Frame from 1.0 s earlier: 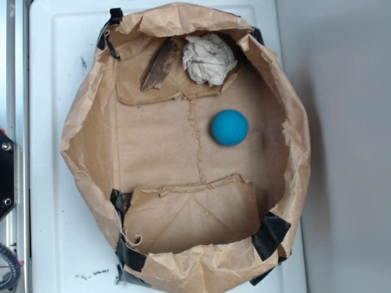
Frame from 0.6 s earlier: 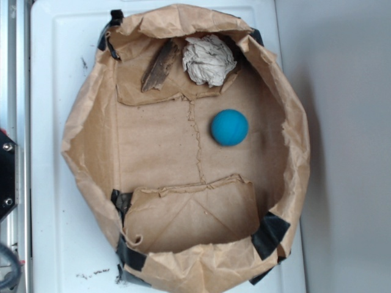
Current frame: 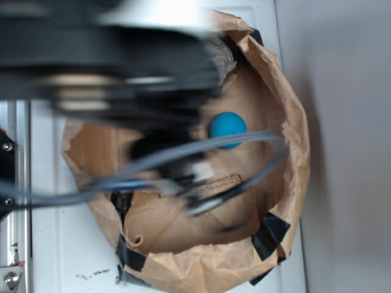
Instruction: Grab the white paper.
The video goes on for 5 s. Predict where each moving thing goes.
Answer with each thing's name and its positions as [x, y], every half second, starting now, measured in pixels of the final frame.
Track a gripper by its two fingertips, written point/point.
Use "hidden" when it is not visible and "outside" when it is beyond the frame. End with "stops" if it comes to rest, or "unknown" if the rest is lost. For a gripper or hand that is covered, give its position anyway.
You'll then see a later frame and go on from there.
blue ball: [228, 130] hidden hidden hidden [228, 129] [228, 130] [227, 130] [227, 130] [229, 128] [226, 130] [217, 129]
brown paper bag with black tape: [186, 149] [186, 149] [186, 149] [186, 149] [186, 149] [189, 148] [192, 148] [194, 147] [191, 148] [195, 148] [191, 150]
black robot gripper: [188, 174]/[159, 125] [228, 172]/[208, 121] [237, 159]/[212, 114] [240, 142]/[213, 101] [242, 134]/[215, 95] [243, 124]/[216, 87] [245, 113]/[217, 78] [246, 104]/[217, 70] [244, 101]/[216, 65] [243, 105]/[213, 72] [227, 106]/[199, 74]

